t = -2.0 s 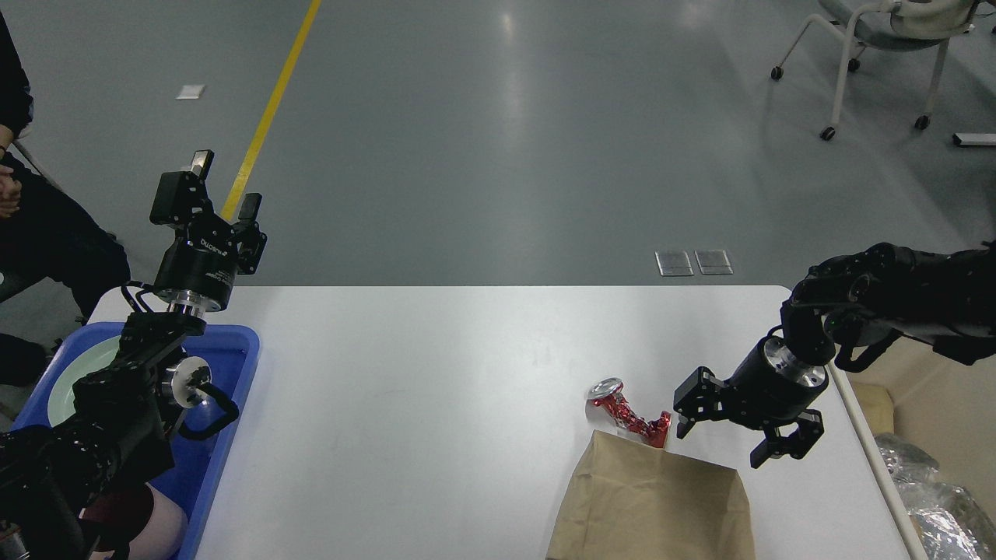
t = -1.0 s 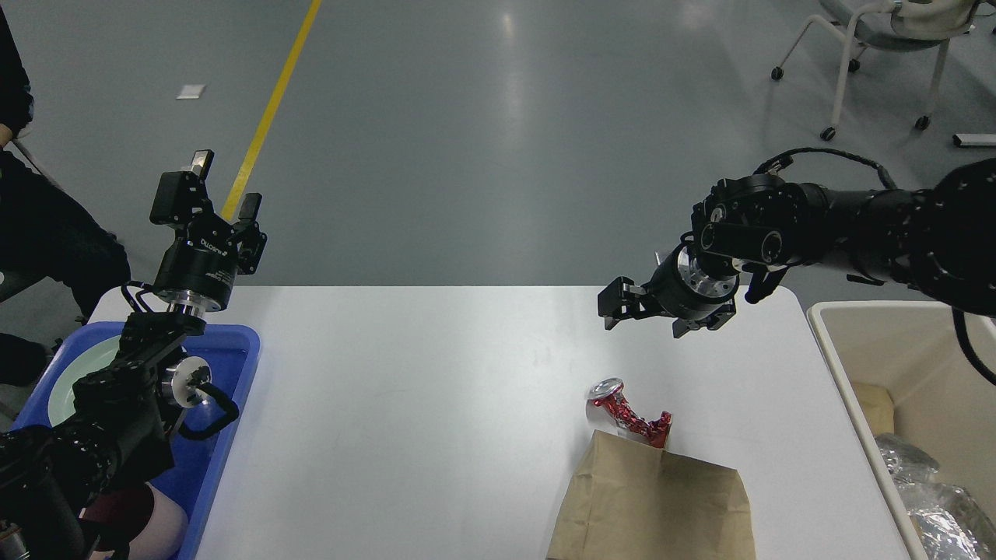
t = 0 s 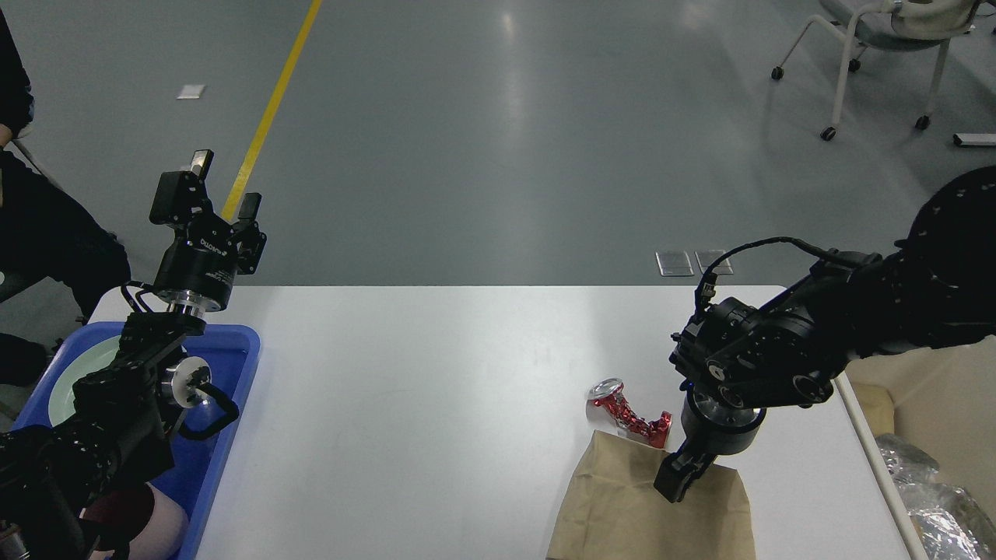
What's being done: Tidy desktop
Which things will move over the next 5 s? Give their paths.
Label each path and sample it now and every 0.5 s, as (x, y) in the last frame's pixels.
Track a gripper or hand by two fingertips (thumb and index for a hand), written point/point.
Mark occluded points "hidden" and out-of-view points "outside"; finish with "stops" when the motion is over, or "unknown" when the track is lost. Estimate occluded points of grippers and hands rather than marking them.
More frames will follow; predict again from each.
brown paper bag: (652, 504) (654, 504) (608, 486) (535, 438) (586, 298) (686, 250) (799, 159) (942, 247) (965, 404) (961, 496) (959, 524)
robot's right gripper: (683, 495)/(727, 449) (690, 472)/(694, 468) (671, 465)/(671, 465) (577, 423)/(577, 423) (607, 284)/(607, 284) (717, 258)/(717, 258) (832, 169)/(832, 169) outside outside outside (755, 270)/(806, 301)

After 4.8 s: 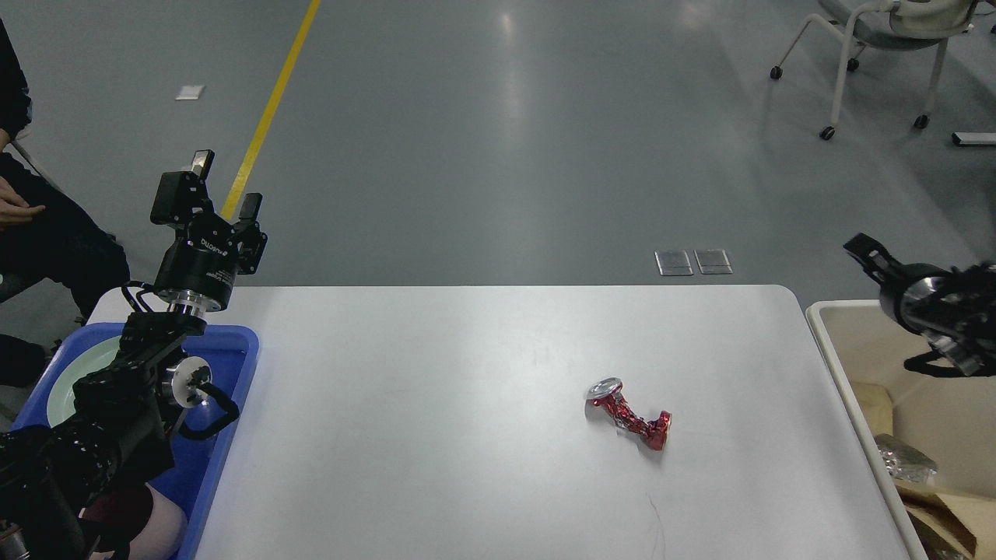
crushed red can: (629, 415) (629, 415) (629, 415) (629, 415) (630, 411) (636, 391) (642, 370) (701, 333) (822, 334) (929, 349) hidden
human hand: (26, 202)/(44, 207) (18, 193)/(18, 207) (23, 178)/(30, 189) (38, 181)/(57, 186) (42, 191)/(58, 198) (28, 188)/(36, 201) (14, 186)/(14, 204) (6, 185)/(3, 205) outside outside outside
robot's right gripper: (849, 247)/(893, 290) (699, 312)/(759, 316) (648, 377)/(709, 371) (641, 392)/(696, 421) (653, 409)/(706, 438) (664, 418)/(686, 431) (663, 411)/(663, 411) (716, 237)/(716, 237) (846, 252)/(846, 252) (959, 338)/outside (971, 347)/outside

